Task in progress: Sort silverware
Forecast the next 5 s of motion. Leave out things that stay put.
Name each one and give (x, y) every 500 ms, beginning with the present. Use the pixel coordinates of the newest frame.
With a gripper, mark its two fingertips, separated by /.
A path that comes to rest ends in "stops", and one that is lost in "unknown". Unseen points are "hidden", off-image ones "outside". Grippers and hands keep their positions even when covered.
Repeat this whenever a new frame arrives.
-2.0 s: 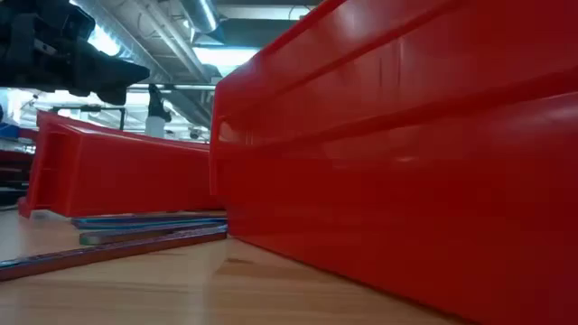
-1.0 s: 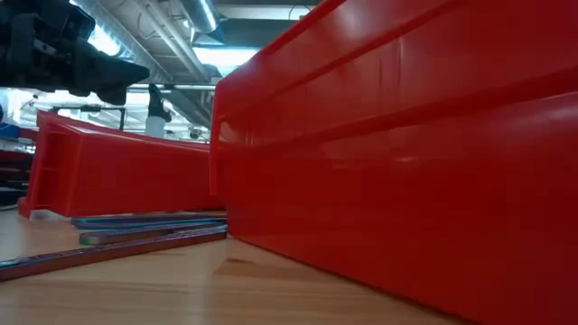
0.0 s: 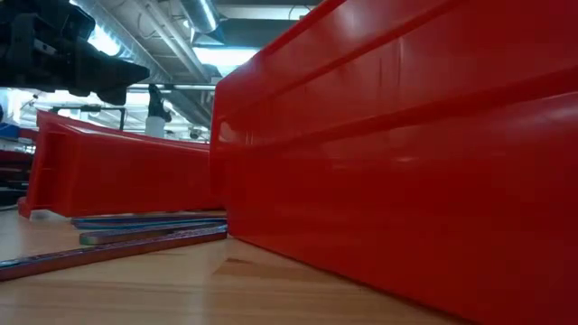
red plastic bin: (132, 170) (132, 170) (132, 170) (132, 170) (132, 170) (132, 170) (132, 170) (126, 170) (123, 167) (146, 143) (187, 106)
robot's left gripper: (149, 78)/(149, 78) (149, 78)/(149, 78) (150, 76)/(150, 76) (157, 51)/(157, 50) (165, 90)/(169, 73) (183, 118)/(193, 105) (173, 151)/(185, 139) (172, 161)/(183, 146) (176, 152)/(180, 146) (183, 131)/(183, 131) (199, 93)/(199, 93)

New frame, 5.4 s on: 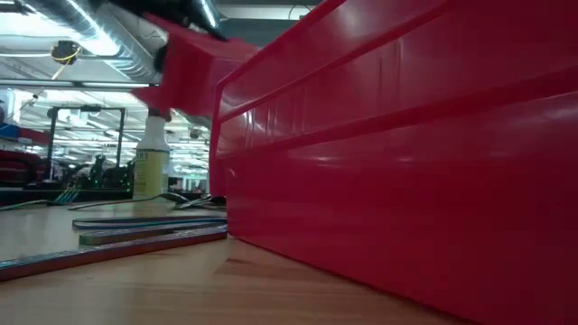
red plastic bin: (219, 76) (274, 102) hidden hidden hidden hidden hidden hidden hidden hidden hidden
robot's left gripper: (231, 45)/(231, 45) (288, 79)/(288, 79) (303, 125)/(303, 125) (300, 136)/(300, 136) (296, 128)/(296, 128) (324, 128)/(324, 128) (307, 142)/(307, 142) (300, 145)/(302, 144) (307, 138)/(308, 137) (356, 71)/(357, 70) (342, 76)/(342, 76)
robot's right gripper: (466, 67)/(466, 67) (472, 12)/(472, 12) (455, 17)/(455, 17) (448, 18)/(448, 18) (437, 29)/(437, 29) (437, 31)/(437, 31) (439, 37)/(439, 37) (440, 39)/(440, 39) (440, 39)/(440, 39) (454, 8)/(451, 22) (467, 53)/(471, 75)

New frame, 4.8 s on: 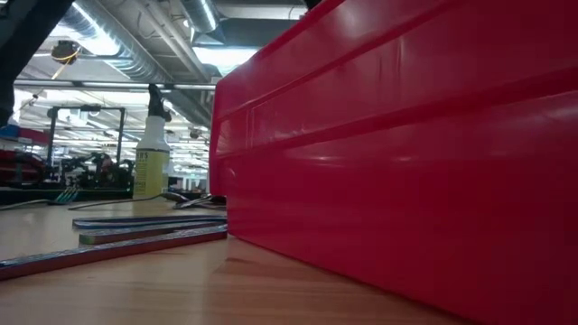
robot's left gripper: (356, 59)/(356, 59) (325, 76)/(325, 76) (294, 58)/(294, 58) (268, 68)/(268, 68) (266, 78)/(266, 78) (265, 84)/(265, 84) (265, 85)/(265, 85) (265, 85)/(265, 85) (263, 78)/(263, 78) (236, 47)/(236, 47) (208, 22)/(208, 22)
robot's right gripper: (468, 22)/(469, 44) (466, 87)/(475, 106) (479, 115)/(494, 133) (467, 129)/(484, 146) (447, 145)/(462, 164) (433, 135)/(446, 155) (433, 142)/(441, 154) (428, 136)/(428, 137) (416, 82)/(416, 82) (370, 37)/(370, 37) (364, 65)/(365, 65)

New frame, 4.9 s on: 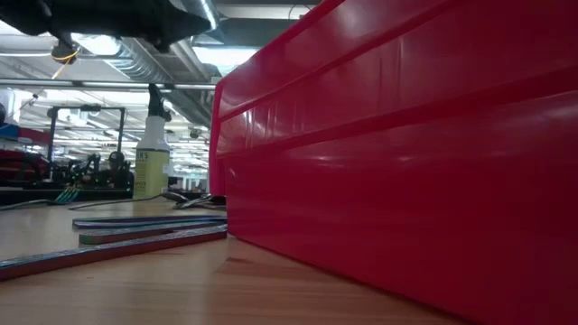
robot's left gripper: (212, 27)/(212, 27) (206, 27)/(206, 27) (206, 30)/(206, 30) (205, 39)/(205, 39) (205, 40)/(205, 40) (205, 43)/(205, 43) (205, 43)/(205, 43) (204, 44)/(204, 44) (201, 33)/(201, 33) (191, 13)/(191, 13) (190, 8)/(190, 8)
robot's right gripper: (361, 54)/(362, 55) (364, 66)/(364, 66) (415, 95)/(415, 95) (431, 110)/(427, 115) (426, 158)/(421, 161) (420, 175)/(419, 176) (416, 176)/(416, 176) (392, 143)/(392, 143) (368, 125)/(368, 125) (354, 115)/(354, 115) (346, 113)/(346, 113)

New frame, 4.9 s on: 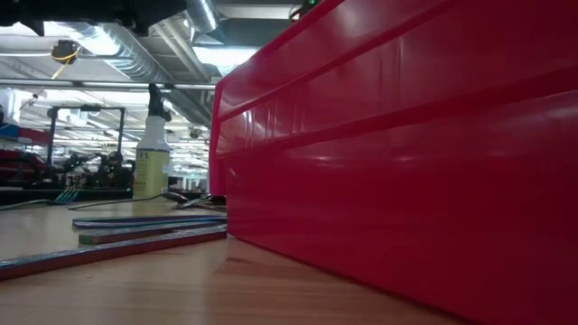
robot's left gripper: (191, 11)/(191, 11) outside outside outside outside outside stops
robot's right gripper: (340, 114)/(340, 114) (348, 115)/(348, 115) (344, 117)/(344, 117) (325, 127)/(325, 127) (324, 144)/(324, 144) (327, 150)/(327, 150) (326, 154)/(326, 154) (325, 153)/(325, 153) (325, 154)/(325, 154) (328, 160)/(328, 160) (326, 160)/(326, 160)

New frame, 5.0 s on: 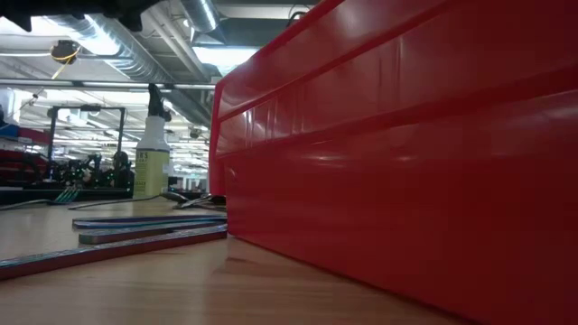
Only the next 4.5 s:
robot's left gripper: outside (176, 0)/(176, 0) outside outside outside (176, 3)/(176, 3) (177, 8)/(177, 8) (166, 6)/(166, 6) stops
robot's right gripper: (326, 160)/(326, 160) (326, 160)/(327, 160) (323, 160)/(331, 161) (324, 160)/(331, 161) (316, 143)/(323, 144) (283, 66)/(290, 68) outside outside outside outside/(511, 1)

